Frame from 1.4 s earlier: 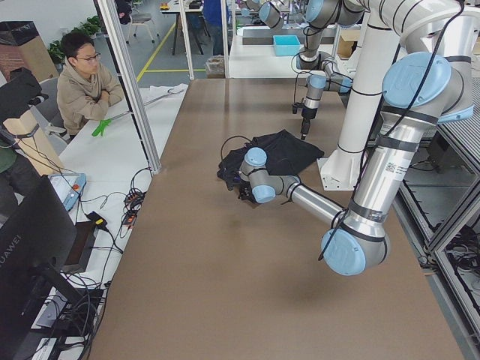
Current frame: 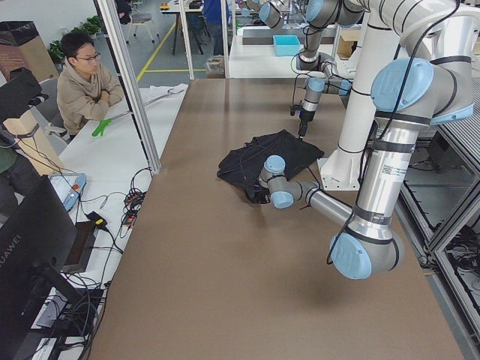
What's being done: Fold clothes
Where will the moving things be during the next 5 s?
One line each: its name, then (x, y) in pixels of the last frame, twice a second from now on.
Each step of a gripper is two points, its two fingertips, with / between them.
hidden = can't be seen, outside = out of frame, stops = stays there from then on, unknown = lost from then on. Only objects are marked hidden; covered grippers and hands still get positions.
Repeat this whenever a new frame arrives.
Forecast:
black shirt: (268, 160) (258, 162) (248, 164) (240, 166) (236, 168) (234, 168) (233, 169) (233, 169) (233, 169) (236, 167) (239, 164)
left gripper: (253, 193)/(257, 191) (230, 184)/(236, 183) (207, 176)/(214, 176) (189, 169)/(196, 170) (186, 168)/(192, 168) (192, 171)/(197, 169) (198, 173)/(202, 170) (201, 175)/(205, 171) (204, 177)/(207, 173) stops
right gripper: (299, 139)/(302, 139) (299, 140)/(302, 140) (298, 141)/(301, 140) (297, 141)/(300, 140) (295, 141)/(298, 141) (289, 144)/(292, 144) (283, 146)/(286, 147) (277, 149)/(282, 150) (272, 153)/(277, 153) (273, 150)/(279, 150) (276, 146)/(282, 145)

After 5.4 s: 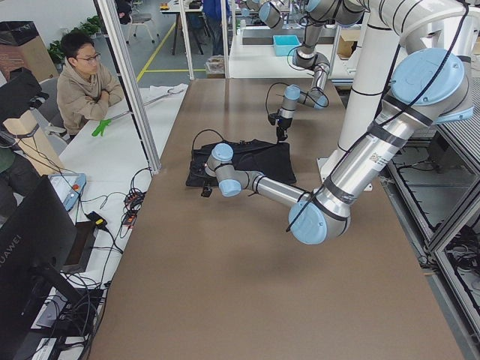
black shirt: (242, 163) (247, 161) (251, 160) stops
right gripper: (278, 142)/(283, 142) (282, 142)/(287, 142) (285, 142)/(289, 142) (285, 142)/(289, 142) (286, 142)/(290, 142) (287, 142)/(290, 141) (288, 142)/(291, 141) (287, 141)/(290, 140) (287, 139)/(290, 139) (286, 138)/(289, 138) (282, 138)/(286, 138)

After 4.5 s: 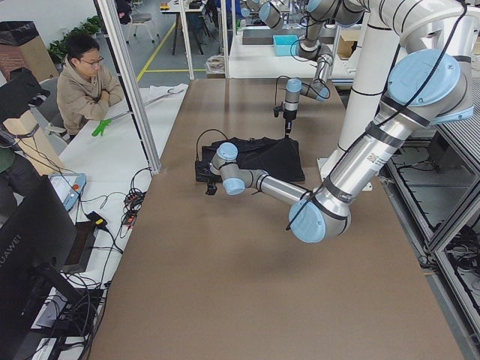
right gripper: (286, 138)/(289, 138) (282, 139)/(285, 139) (278, 139)/(282, 139) (274, 140)/(278, 140) (266, 142)/(270, 142) (263, 142)/(268, 142) (260, 141)/(264, 141) (256, 140)/(260, 140) (251, 139)/(255, 139) (244, 138)/(248, 138) (244, 137)/(248, 137)

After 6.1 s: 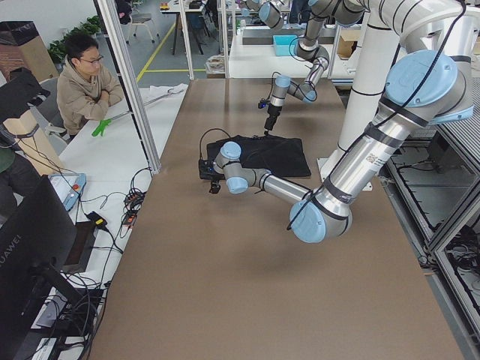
left gripper: (214, 171)/(217, 167) (216, 170)/(220, 166) (219, 169)/(223, 166) (221, 169)/(224, 165) (222, 169)/(226, 165) (223, 169)/(227, 165) (238, 169)/(242, 166) (252, 169)/(257, 167) (269, 171)/(273, 169) (289, 177)/(293, 174) (307, 182)/(309, 179)
right gripper: (265, 134)/(268, 135) (278, 137)/(282, 138) (291, 140)/(296, 141) (292, 140)/(297, 142) (293, 141)/(298, 143) stops

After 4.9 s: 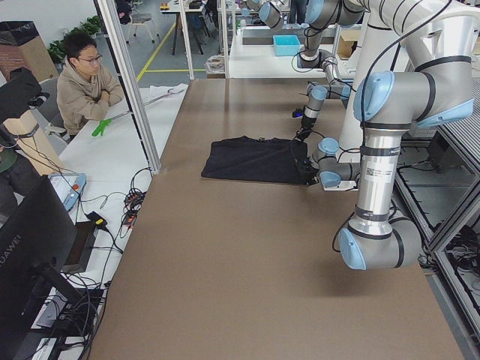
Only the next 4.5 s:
black shirt: (257, 160) (257, 160) (254, 160) (252, 159) (244, 159) (235, 160) (227, 160) stops
left gripper: (306, 182)/(308, 178) (309, 183)/(311, 180) (302, 174)/(305, 171) (296, 166)/(298, 163) (265, 166)/(268, 163) (232, 167)/(234, 164) (199, 169)/(202, 167) (188, 206)/(191, 205) (177, 243)/(180, 243) (166, 279)/(169, 281)
right gripper: (295, 142)/(300, 143) (298, 142)/(302, 144) (294, 138)/(299, 140) (291, 134)/(296, 135) (265, 132)/(269, 134) (236, 131)/(240, 132) (207, 129)/(212, 130) (210, 113)/(214, 114) (213, 98)/(217, 99) (216, 83)/(220, 83)

